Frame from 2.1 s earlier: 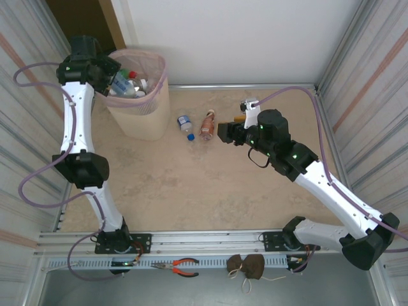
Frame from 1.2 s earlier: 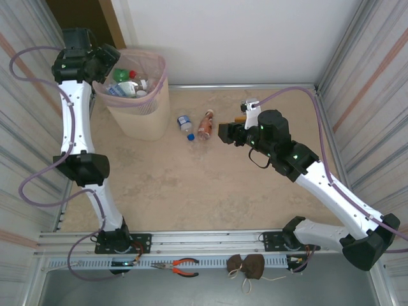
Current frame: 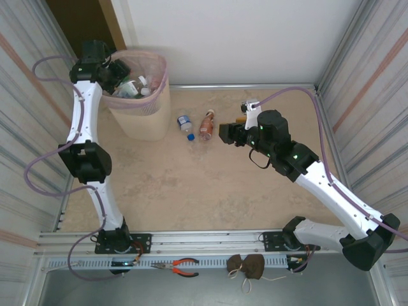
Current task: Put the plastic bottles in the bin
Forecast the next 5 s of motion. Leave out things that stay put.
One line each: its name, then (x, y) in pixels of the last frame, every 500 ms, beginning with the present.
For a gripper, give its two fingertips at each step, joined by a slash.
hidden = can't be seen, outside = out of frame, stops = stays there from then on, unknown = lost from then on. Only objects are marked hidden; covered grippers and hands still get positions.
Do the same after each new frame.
bottle with copper label: (207, 126) (207, 126) (207, 126) (207, 126) (208, 126) (211, 133) (209, 132) (207, 128) (204, 130) (202, 131) (178, 112)
robot's left gripper: (117, 84)/(127, 72) (110, 77)/(122, 65) (112, 85)/(128, 79) (118, 99)/(134, 97) (123, 102)/(137, 99) (128, 104)/(140, 102) (154, 111)/(164, 112) (177, 104)/(188, 107) (191, 108)/(199, 109) (193, 107)/(197, 107) (171, 89)/(177, 91)
robot's right gripper: (221, 125)/(236, 120) (220, 122)/(235, 120) (212, 121)/(228, 122) (202, 122)/(218, 125) (202, 129)/(216, 132) (202, 135)/(213, 137) (206, 138)/(217, 138) (204, 145)/(213, 138) (201, 144)/(208, 135) (199, 145)/(206, 135) (199, 145)/(212, 131)

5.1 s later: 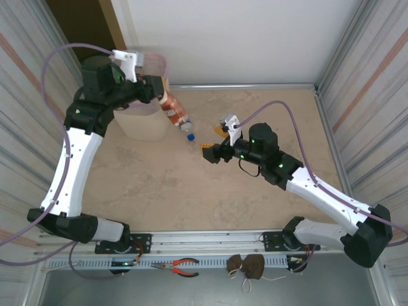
bottle with copper label: (172, 108) (133, 76) (122, 77) (110, 79) (113, 83) (116, 87) (119, 91) stops
robot's left gripper: (158, 79)/(164, 80) (120, 48)/(128, 50) (109, 44)/(118, 47) (105, 54)/(114, 57) (113, 64)/(121, 67) (135, 74)/(148, 78) (139, 79)/(148, 81) (138, 82)/(145, 83) (174, 98)/(183, 101) (184, 112)/(196, 114) (186, 132)/(198, 132)
robot's right gripper: (201, 145)/(214, 130) (204, 145)/(218, 131) (204, 144)/(219, 131) (204, 145)/(218, 131) (203, 145)/(218, 132) (203, 145)/(218, 132) (204, 146)/(218, 132) (203, 146)/(218, 132) (218, 133)/(236, 124) (229, 131)/(248, 124) (232, 131)/(250, 124)

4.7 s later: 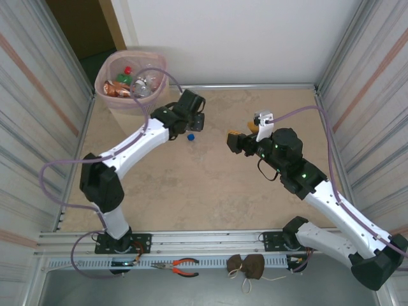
small water bottle with blue cap: (186, 126) hidden hidden hidden hidden hidden hidden (176, 65) (149, 66) (122, 66) (134, 73)
robot's left gripper: (186, 119)/(198, 120) (187, 136)/(199, 136) (187, 141)/(198, 140) (187, 138)/(196, 137) (186, 138)/(193, 137) (187, 136)/(193, 135) (194, 112)/(200, 112) (164, 79)/(171, 78) (123, 68)/(129, 66) (122, 81)/(128, 78) (126, 75)/(136, 69)
robot's right gripper: (230, 131)/(248, 124) (233, 131)/(251, 124) (239, 131)/(257, 125) (240, 131)/(259, 125) (242, 131)/(261, 126) (243, 131)/(262, 126) (243, 132)/(262, 127) (243, 131)/(262, 125) (240, 131)/(258, 125) stops

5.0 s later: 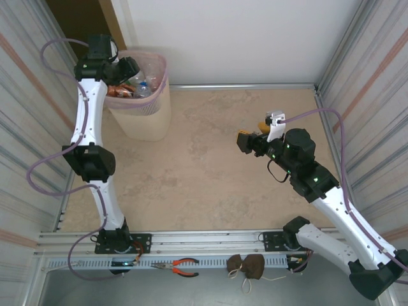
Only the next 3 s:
robot's left gripper: (126, 76)/(136, 69) (117, 75)/(130, 70) (109, 118)/(132, 114) (117, 152)/(140, 150) (127, 146)/(149, 149) (131, 142)/(151, 146) (130, 142)/(150, 145)
robot's right gripper: (240, 131)/(258, 125) (242, 130)/(261, 125) (262, 130)/(288, 129) (277, 143)/(301, 146) (276, 144)/(298, 146) (273, 143)/(294, 145) (272, 141)/(293, 143)

